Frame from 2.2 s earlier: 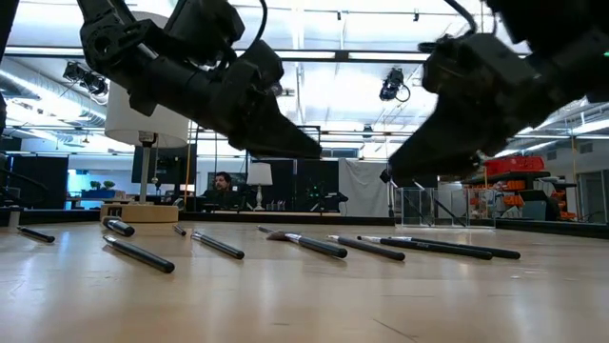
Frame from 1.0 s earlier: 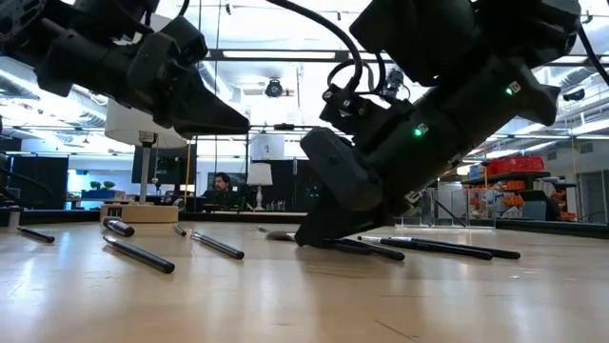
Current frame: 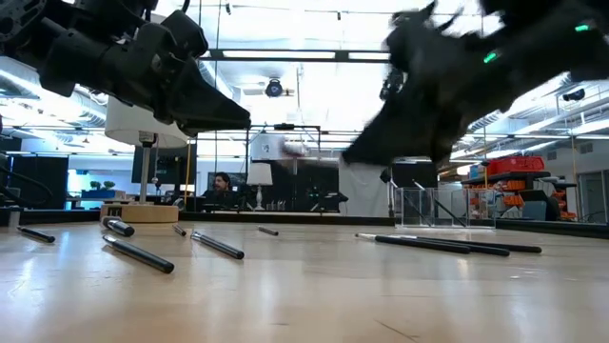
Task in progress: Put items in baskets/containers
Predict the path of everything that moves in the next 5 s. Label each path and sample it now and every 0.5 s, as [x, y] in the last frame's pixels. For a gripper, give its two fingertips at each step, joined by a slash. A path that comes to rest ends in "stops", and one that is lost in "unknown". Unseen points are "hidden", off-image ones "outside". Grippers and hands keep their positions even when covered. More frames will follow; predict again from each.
large fluffy powder brush: [357, 157] [361, 94] [365, 30] [366, 4] [354, 39] [342, 85] [349, 103] [366, 111] [382, 118] [405, 133] [434, 154]
black makeup brush with silver ferrule: [414, 243] [421, 243] [428, 242] stops
robot's left gripper: [250, 123]/[248, 116] [262, 55]/[253, 42] [325, 16]/outside outside outside [345, 60]/[344, 56] [346, 65]/[345, 62] [345, 69]/[344, 66] [343, 60]/[339, 45] [329, 97]/[325, 82] [331, 94]/[327, 79]
robot's right gripper: [343, 154]/[344, 155] outside outside outside [339, 15]/[336, 26] [366, 80]/[365, 101] [318, 107]/[324, 117] [319, 105]/[321, 107] [355, 145]/[356, 146] [406, 113]/[407, 113] [436, 139]/[438, 138]

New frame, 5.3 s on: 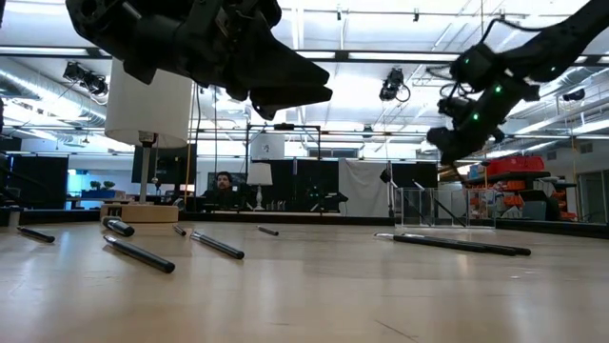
large fluffy powder brush: [451, 166] [462, 188] [463, 190] [466, 194] [465, 195] [464, 195] [464, 195] [464, 195] hidden [464, 195] [464, 195]
long slim black makeup brush: [465, 244] [465, 244] [465, 244] [465, 244] [465, 244] [465, 244] [465, 244] [465, 244] [470, 243] [480, 242] [495, 223]
robot's left gripper: [330, 94]/[326, 78] [330, 92]/[325, 75] [330, 92]/[325, 76] [330, 92]/[325, 76] [330, 92]/[326, 75] [328, 101]/[327, 87] [305, 143]/[301, 135] [306, 142]/[304, 134] stops
robot's right gripper: [443, 165]/[444, 165] [451, 189]/[453, 189] [455, 193]/[458, 192] [454, 192]/[460, 191] [453, 163]/[460, 163] [412, 123]/[415, 126] [410, 159]/[410, 160] [421, 210]/[428, 214] [431, 255]/[437, 253] [448, 260]/[449, 260] [445, 227]/[445, 227]

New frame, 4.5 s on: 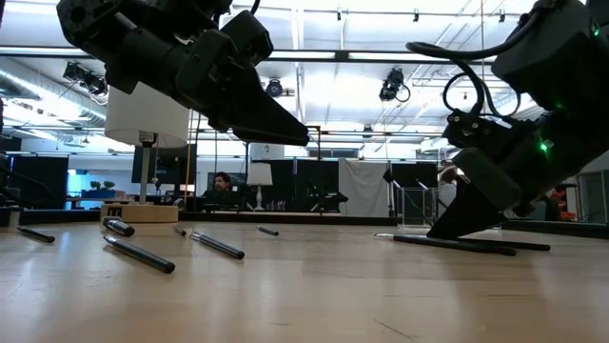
long slim black makeup brush: [480, 242] [495, 223] [436, 111] [400, 43] [402, 34] [402, 33] [402, 32] [393, 96] [387, 136] [387, 142] [394, 144]
robot's left gripper: [308, 140]/[306, 133] [307, 140]/[306, 133] [324, 136]/[323, 128] [347, 18]/outside outside [356, 0]/outside outside [360, 35]/[360, 35] [359, 86]/[359, 86] stops
robot's right gripper: [448, 260]/[449, 260] [445, 227]/[445, 227] [379, 98]/[379, 99] [371, 22]/[371, 23] [371, 12]/[371, 13] [371, 11]/[370, 12] [371, 11]/[370, 12] [376, 53]/[374, 63] [399, 106]/[396, 124] [360, 122]/[360, 127] [368, 135]/[368, 136]

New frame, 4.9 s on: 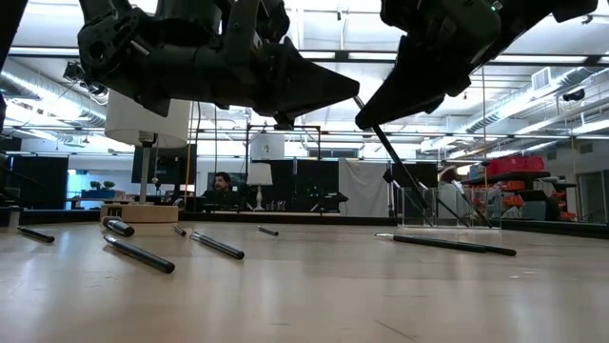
long slim black makeup brush: [386, 143] [426, 148] [419, 130] [425, 137] [451, 179] [450, 187] [450, 195] [449, 203] stops
robot's left gripper: [358, 90]/[358, 88] [354, 112]/[355, 104] [354, 115]/[354, 107] [353, 107]/[352, 95] [353, 109]/[354, 99] [353, 109]/[354, 98] [353, 108]/[353, 96] [353, 108]/[353, 96] [353, 108]/[353, 96] [331, 158]/[333, 150] [177, 177]/[181, 174]
robot's right gripper: [360, 124]/[360, 125] [402, 123]/[403, 123] [403, 76]/[404, 76] [423, 143]/[424, 143] [438, 166]/[439, 166] [439, 175]/[440, 175] [439, 189]/[441, 189] [434, 185]/[441, 185] [413, 144]/[422, 144] [386, 111]/[390, 117] [376, 150]/[378, 153]

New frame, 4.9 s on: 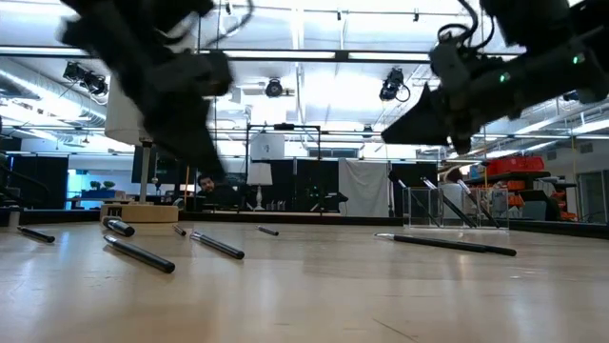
medium round-tipped makeup brush: [118, 226] [118, 226] [118, 226] [113, 227] [107, 227] [128, 195] [266, 108] [307, 62] [315, 45] [314, 43] [338, 61]
robot's left gripper: [218, 178]/[221, 174] [87, 186]/[101, 186] [106, 198]/[141, 194] [104, 228]/[135, 230] [112, 234]/[119, 235] [140, 195]/[143, 195] [288, 105]/[290, 102] [325, 44]/[325, 38] [325, 37]/[325, 31] [325, 36]/[325, 30] [324, 66]/[326, 48]
robot's right gripper: [381, 140]/[383, 143] [368, 169]/[370, 171] [368, 168]/[370, 170] [368, 167]/[369, 169] [367, 167]/[369, 169] [369, 133]/[370, 135] [364, 105]/[365, 112] [332, 59]/[337, 81] [305, 38]/[308, 54] [305, 43]/[306, 48] [309, 75]/[310, 78]

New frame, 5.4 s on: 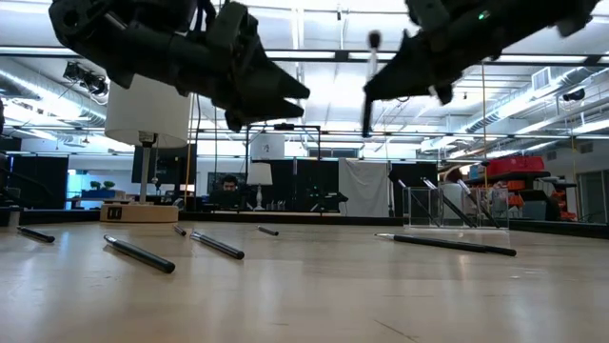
medium round-tipped makeup brush: [370, 84] [405, 131] [412, 150] [418, 169] [424, 189] [421, 192] [418, 195] stops
robot's left gripper: [303, 112]/[308, 94] [302, 116]/[307, 102] [301, 117]/[307, 103] [301, 117]/[307, 103] [301, 117]/[307, 103] [301, 117]/[307, 103] [301, 117]/[307, 103] [301, 117]/[307, 103] [299, 121]/[305, 108] [245, 178]/[251, 176] [181, 181]/[194, 184]
robot's right gripper: [366, 93]/[367, 95] [404, 140]/[406, 140] [421, 188]/[423, 188] [423, 194]/[426, 194] [423, 194]/[427, 194] [418, 192]/[422, 193] [416, 190]/[420, 190] [404, 124]/[408, 127] [382, 94]/[385, 99] [329, 143]/[332, 149] [278, 181]/[292, 186]

